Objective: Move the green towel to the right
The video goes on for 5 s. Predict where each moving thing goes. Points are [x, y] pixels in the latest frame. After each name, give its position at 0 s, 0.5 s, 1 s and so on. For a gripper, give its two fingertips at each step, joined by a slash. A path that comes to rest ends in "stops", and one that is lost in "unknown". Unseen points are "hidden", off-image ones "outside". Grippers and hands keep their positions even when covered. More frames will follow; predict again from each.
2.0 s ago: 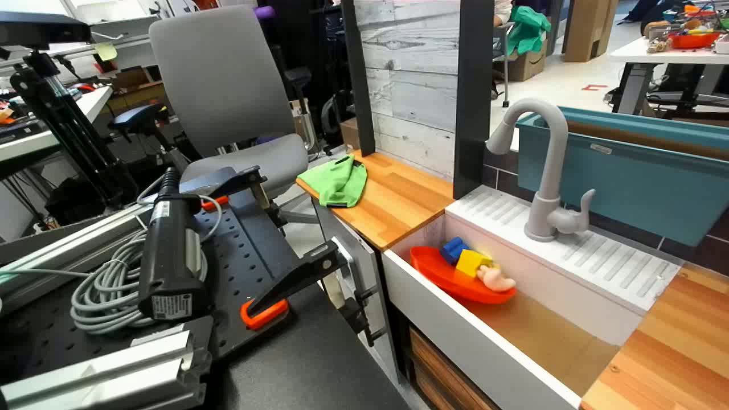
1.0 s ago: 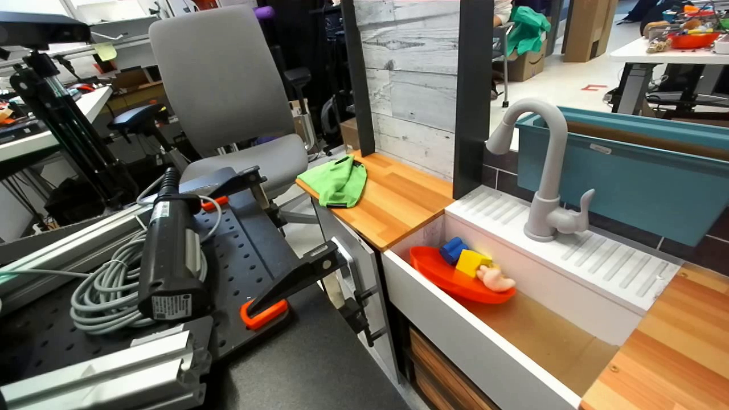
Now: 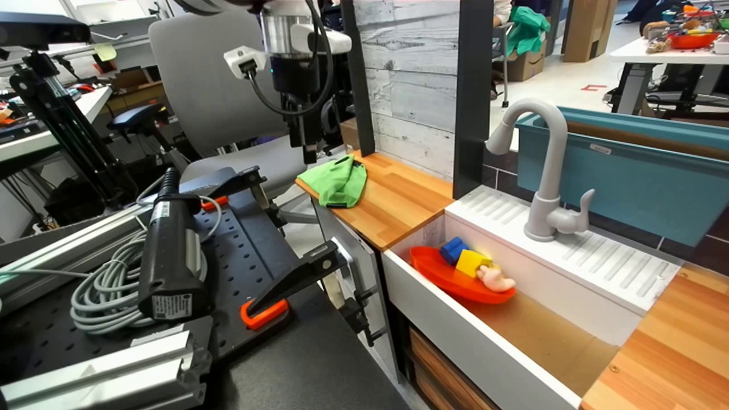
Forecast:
gripper: [311, 161]/[297, 146] [320, 173]/[307, 158] [326, 167]/[316, 150] [330, 167]/[322, 149] [334, 177]/[327, 159] [345, 181]/[338, 164] [356, 185]/[349, 167] [362, 187]/[356, 170] [377, 189]/[371, 171] [374, 189]/[368, 171] [344, 191]/[337, 174]

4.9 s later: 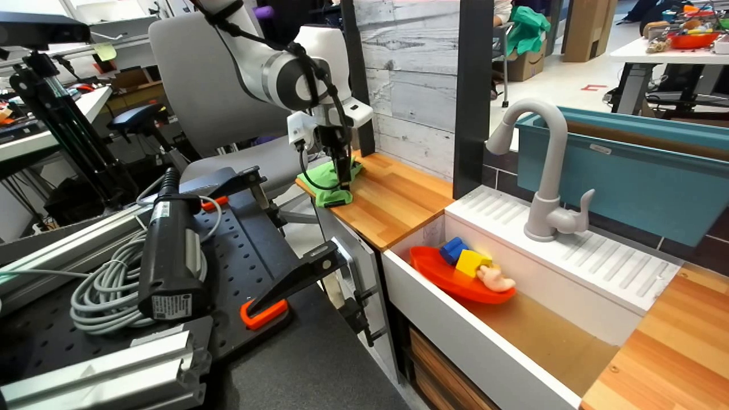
green towel: [330, 182] [330, 183] [331, 184] [331, 184] [332, 184] [333, 184] [334, 185] [344, 185] [363, 186] [371, 188] [370, 188]
gripper: [346, 190]/[340, 172] [346, 195]/[339, 178] [369, 199]/[363, 181] [368, 193]/[362, 175] [336, 187]/[331, 170] [336, 191]/[331, 174] [349, 195]/[343, 178] [361, 197]/[355, 180] [383, 203]/[378, 184] [404, 206]/[400, 185] [397, 197]/[394, 175]

